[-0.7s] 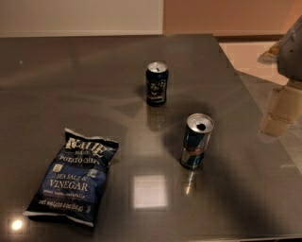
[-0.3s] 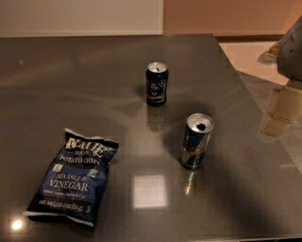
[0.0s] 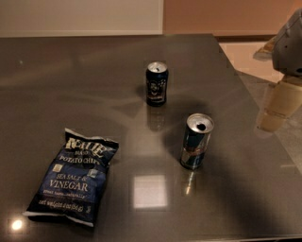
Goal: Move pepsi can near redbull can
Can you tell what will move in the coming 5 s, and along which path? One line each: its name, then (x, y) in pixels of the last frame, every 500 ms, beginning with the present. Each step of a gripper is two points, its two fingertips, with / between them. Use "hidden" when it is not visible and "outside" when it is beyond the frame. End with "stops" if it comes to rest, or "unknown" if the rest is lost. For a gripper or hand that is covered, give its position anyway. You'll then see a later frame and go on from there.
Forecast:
dark blue Pepsi can: (157, 84) (157, 84) (157, 84) (157, 84) (157, 84) (157, 84) (157, 84) (160, 84) (166, 85) (175, 91) (182, 99)
robot gripper: (254, 56)/(261, 135) (237, 48)/(242, 117) (216, 45)/(220, 106) (195, 44)/(197, 99) (173, 44)/(173, 91) (162, 52)/(162, 92) (157, 59)/(157, 88) (158, 63)/(158, 85) (163, 63)/(166, 86) (170, 69)/(178, 93) (175, 78)/(186, 103)

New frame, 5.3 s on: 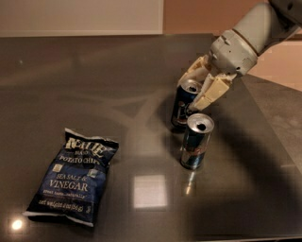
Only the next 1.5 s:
dark blue Pepsi can: (186, 104) (189, 106) (189, 110) (188, 112)
robot gripper: (179, 84)/(192, 109) (180, 87)/(194, 112) (179, 91)/(195, 115) (178, 94)/(194, 117)

